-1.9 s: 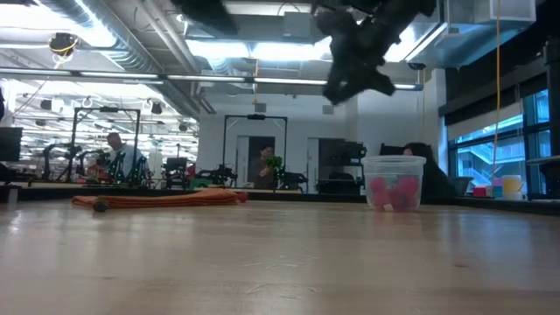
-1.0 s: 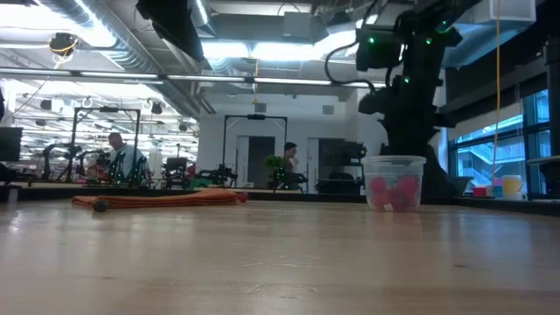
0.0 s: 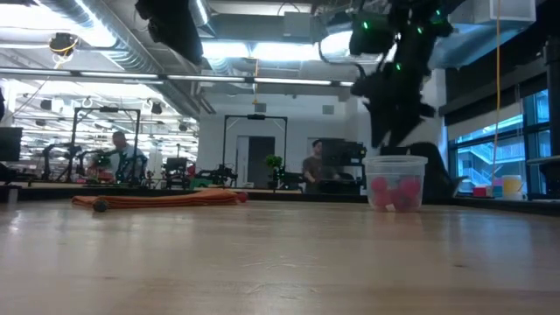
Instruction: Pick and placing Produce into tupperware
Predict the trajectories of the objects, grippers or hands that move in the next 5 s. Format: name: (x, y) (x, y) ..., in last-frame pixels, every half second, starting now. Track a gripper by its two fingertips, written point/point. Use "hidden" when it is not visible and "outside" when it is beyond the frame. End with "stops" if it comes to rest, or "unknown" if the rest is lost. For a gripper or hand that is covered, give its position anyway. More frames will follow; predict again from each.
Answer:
small dark berry: (101, 206) (101, 206) (101, 206) (101, 206) (101, 206) hidden (127, 184) (251, 96) (339, 82) (382, 135) hidden
robot's left gripper: (200, 64)/(202, 58) (165, 82)/(163, 73) (125, 157)/(117, 157) (113, 189)/(106, 190) (105, 206)/(97, 209) (102, 215)/(97, 217) (108, 209)/(107, 209) (262, 89)/(262, 88) (342, 86)/(343, 85) (385, 138)/(386, 137) (379, 157)/(382, 156)
robot's right gripper: (377, 151)/(391, 154) (323, 60)/(333, 71) (324, 59)/(333, 69) (326, 60)/(334, 70) (326, 60)/(334, 70) (327, 61)/(334, 71) (328, 62)/(336, 71) (372, 7)/(378, 23) (397, 8)/(405, 24) (394, 38)/(403, 51) (394, 37)/(403, 51)

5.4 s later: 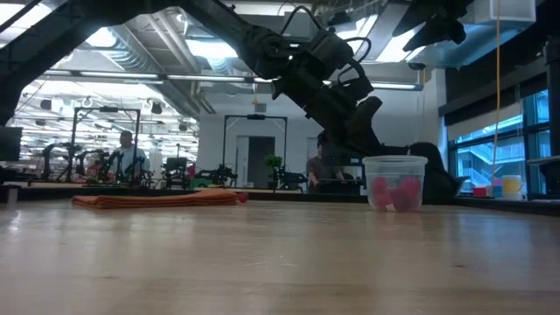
robot's left gripper: (378, 156)/(382, 156) (342, 118)/(350, 116) (252, 108)/(258, 108) (243, 160)/(251, 161) (241, 187)/(249, 189) (241, 189)/(249, 189) (240, 201)/(247, 202) (231, 200)/(238, 202) (233, 201)/(238, 202) stops
robot's right gripper: (394, 37)/(403, 51) (394, 38)/(403, 51) (392, 36)/(401, 49) (384, 23)/(392, 37) stops

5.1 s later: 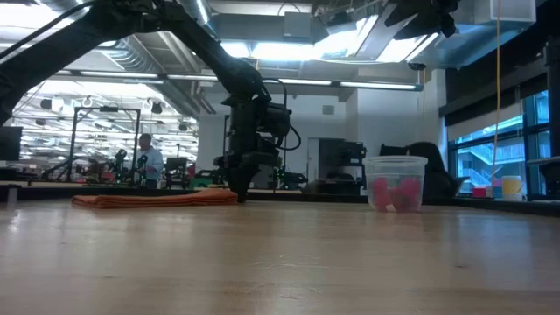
robot's left gripper: (237, 202)/(238, 202) (244, 179)/(244, 179) (337, 77)/(337, 76) (377, 85)/(378, 85) (386, 131)/(386, 130) (387, 139)/(388, 138) (388, 151)/(388, 150) (387, 151)/(389, 150) (383, 154)/(387, 151) (381, 155)/(389, 150) (300, 138)/(305, 135)

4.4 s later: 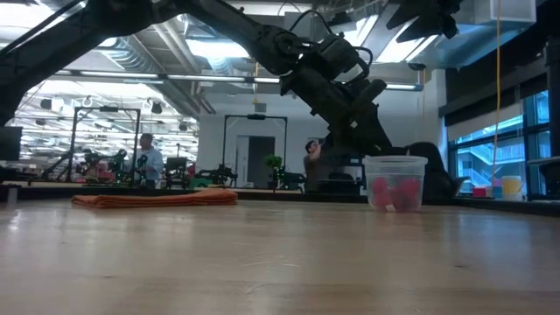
robot's left gripper: (382, 155)/(389, 150) (330, 142)/(335, 138) (253, 131)/(258, 129) (250, 133)/(256, 132) (240, 136)/(252, 135) (228, 171)/(240, 174) (222, 185)/(234, 188) (217, 201)/(230, 204) (220, 202)/(231, 205) (224, 203)/(229, 205) (232, 200)/(236, 200)

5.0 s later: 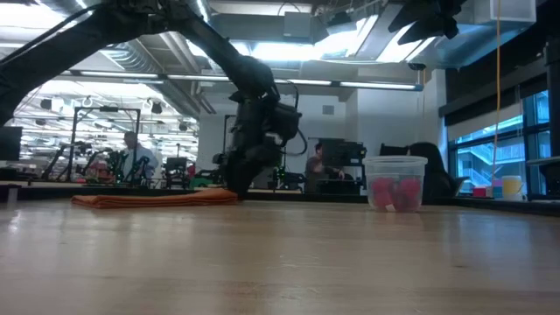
robot's left gripper: (232, 200)/(236, 200) (319, 139)/(322, 132) (375, 118)/(379, 115) (382, 137)/(388, 134) (379, 162)/(385, 159) (378, 163)/(384, 161) (379, 163)/(385, 161) (378, 163)/(386, 160) (369, 114)/(377, 107) (310, 16)/(315, 6) (233, 11)/(236, 2)
robot's right gripper: (389, 32)/(397, 44) (389, 32)/(397, 44) (389, 32)/(397, 44) (389, 32)/(397, 44) (389, 32)/(397, 44) (389, 32)/(397, 44) (389, 32)/(397, 44) (390, 33)/(398, 45) (396, 28)/(403, 41) (413, 31)/(419, 41) (435, 33)/(440, 45)

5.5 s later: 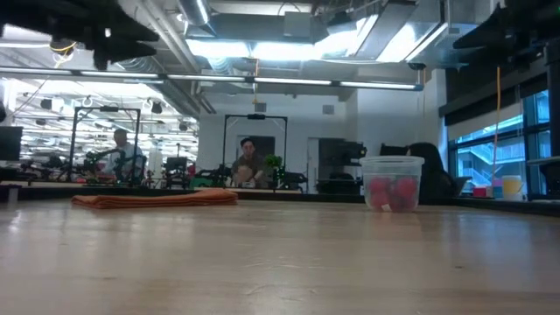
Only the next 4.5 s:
robot's left gripper: (159, 51)/(161, 41) (145, 63)/(147, 52) (154, 88)/(157, 78) (156, 98)/(159, 88) stops
robot's right gripper: (451, 47)/(457, 60) (458, 50)/(463, 63) (445, 61)/(451, 74) (433, 79)/(439, 91) (426, 90)/(432, 102) stops

